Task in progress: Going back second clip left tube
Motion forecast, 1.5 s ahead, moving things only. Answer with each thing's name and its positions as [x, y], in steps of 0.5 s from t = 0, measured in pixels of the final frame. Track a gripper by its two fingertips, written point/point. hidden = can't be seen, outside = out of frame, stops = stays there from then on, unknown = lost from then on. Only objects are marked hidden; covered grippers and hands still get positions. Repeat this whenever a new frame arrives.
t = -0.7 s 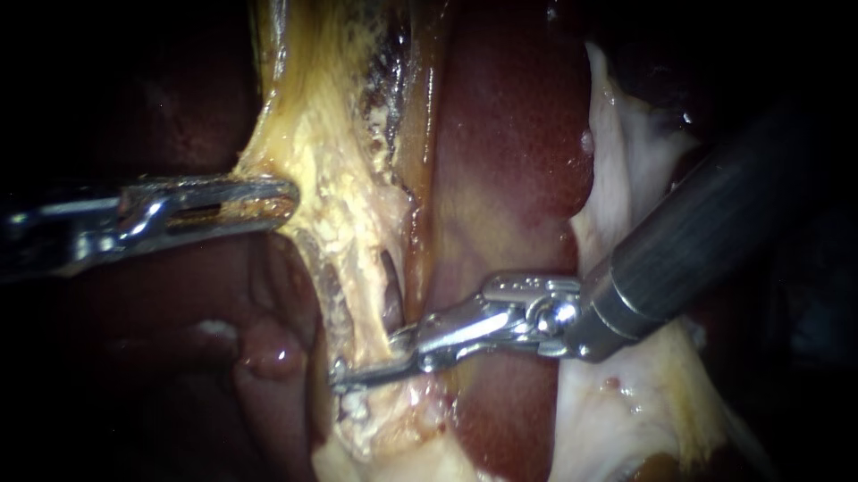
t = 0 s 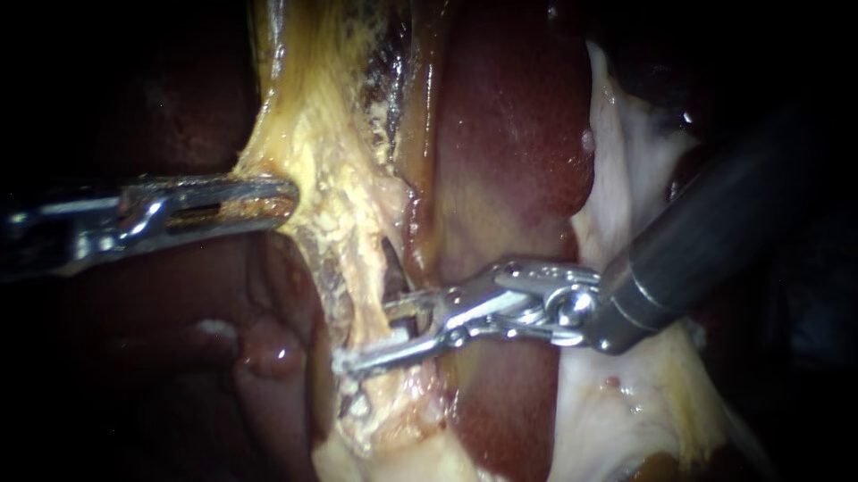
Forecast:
right gripper: [338, 370]/[357, 319] [399, 367]/[397, 293] [470, 333]/[456, 242] [508, 309]/[493, 212]

